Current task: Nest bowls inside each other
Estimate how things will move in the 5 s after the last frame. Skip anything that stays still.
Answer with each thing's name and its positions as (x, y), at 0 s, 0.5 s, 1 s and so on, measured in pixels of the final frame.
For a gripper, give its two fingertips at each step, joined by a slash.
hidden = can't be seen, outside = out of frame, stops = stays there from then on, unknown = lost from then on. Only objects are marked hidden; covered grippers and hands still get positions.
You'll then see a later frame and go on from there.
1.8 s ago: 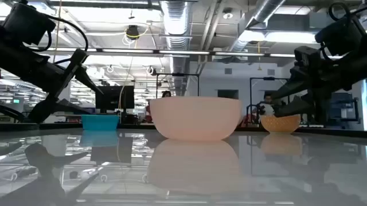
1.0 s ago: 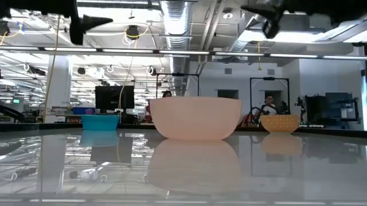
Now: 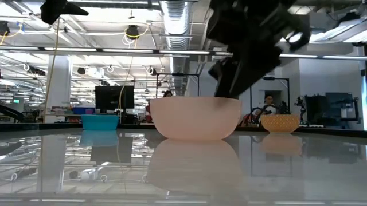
translucent pink plastic bowl: (196, 118) (175, 77) (146, 42) (90, 34) (33, 26) (3, 14) hidden hidden hidden hidden hidden
robot's left gripper: (90, 14)/outside (90, 14)/outside (94, 6)/outside outside outside outside (94, 5)/outside (61, 39)/(62, 19) (3, 49)/outside outside outside
robot's right gripper: (229, 99)/(217, 105) (211, 119)/(210, 119) outside outside outside outside outside outside outside outside/(205, 11) outside

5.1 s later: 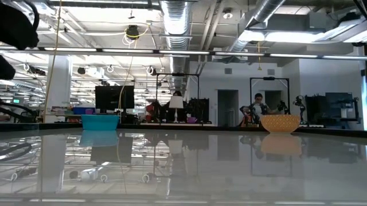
translucent pink plastic bowl: hidden (32, 50) (116, 65) (162, 78) (165, 89) (166, 90) (166, 90) (166, 90) (166, 90) (165, 90) (161, 88)
large pink ceramic bowl: hidden (28, 76) (113, 84) (160, 92) (164, 101) (165, 102) (165, 102) (165, 102) (165, 102) (164, 102) (161, 102)
robot's left gripper: outside (48, 105)/(47, 103) (131, 111)/(132, 108) (152, 118)/(155, 114) (154, 108)/(161, 97) (149, 65)/(156, 48) (124, 42)/(130, 26) (116, 39)/(121, 24) stops

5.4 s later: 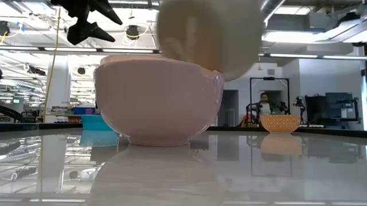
large pink ceramic bowl: (159, 102) (165, 103) (172, 104) stops
beige bowl: (210, 32) (192, 51) (173, 70) (171, 69) (170, 85) (170, 93) stops
orange patterned bowl: (280, 124) (280, 124) (280, 124) (280, 124) (280, 124) (280, 124) (280, 124) (281, 124) (284, 124) (256, 79) (228, 43)
robot's left gripper: (115, 41)/(122, 25) (113, 43)/(121, 27) (113, 43)/(121, 27) (112, 44)/(120, 28) (112, 44)/(119, 29) (108, 48)/(115, 34) (106, 49)/(114, 35) (107, 50)/(115, 35) stops
robot's right gripper: outside (175, 68)/(175, 68) (164, 47)/(166, 65) (207, 42)/(211, 55) (235, 58)/(242, 64) (266, 93)/(273, 93) (268, 97)/(274, 100) (273, 107)/(279, 110) (278, 127)/(279, 127) (248, 74)/(248, 74) (227, 10)/(227, 10)

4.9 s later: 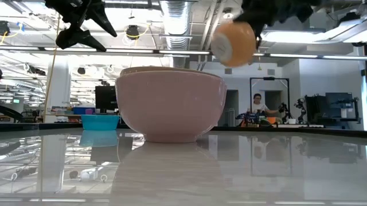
beige bowl: (170, 93) (170, 93) (171, 84) (171, 80) stops
orange patterned bowl: (234, 43) (202, 40) (181, 52) (174, 54) hidden hidden hidden hidden hidden hidden hidden
blue plastic bowl: (100, 122) (100, 122) (100, 122) (100, 122) (100, 122) (100, 122) (100, 122) (99, 122) (98, 122) hidden (147, 46)
robot's left gripper: (107, 51)/(116, 37) (107, 50)/(116, 37) (107, 50)/(116, 37) (106, 51)/(116, 37) (106, 51)/(116, 38) (101, 56)/(111, 44) (92, 87)/(100, 87) (100, 111)/(109, 112) (109, 123)/(111, 122) (144, 68)/(144, 68) (149, 17)/(149, 17)
robot's right gripper: (233, 20)/(233, 20) (204, 10)/(204, 11) (190, 57)/(190, 57) (185, 36)/(185, 36) (181, 54)/(180, 56) (173, 48)/(171, 54) outside outside outside outside outside

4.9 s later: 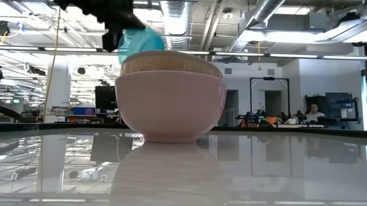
blue plastic bowl: (142, 48) (167, 39) (172, 70) hidden hidden hidden hidden hidden hidden hidden hidden
robot's left gripper: (145, 28)/(145, 28) (169, 16)/(169, 16) (173, 62)/(173, 62) (175, 63)/(176, 59) (196, 39)/(207, 20) (191, 39)/(205, 27) (170, 39)/(170, 39) (150, 66)/(150, 66) (150, 60)/(150, 60) (127, 31)/(127, 31) (100, 33)/(100, 33)
robot's right gripper: outside outside outside outside outside outside outside outside outside outside (227, 7)/(225, 17)

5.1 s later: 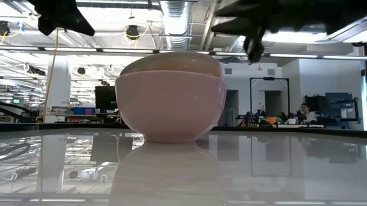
robot's left gripper: (97, 32)/(97, 32) (85, 49)/(85, 49) (86, 45)/(86, 45) (80, 57)/(80, 57) (77, 74)/(77, 74) (76, 84)/(76, 84) (76, 84)/(76, 84) (75, 86)/(75, 86) (72, 89)/(72, 89) (74, 86)/(74, 86) (74, 86)/(74, 86)
robot's right gripper: (218, 14)/(217, 22) (200, 47)/(200, 53) (201, 53)/(201, 58) (217, 41)/(216, 44) (250, 80)/(250, 82) (265, 104)/(265, 106) (280, 133)/(280, 134) (275, 127)/(275, 128) (255, 34)/(254, 35) (289, 53)/(288, 53) (297, 73)/(297, 73)

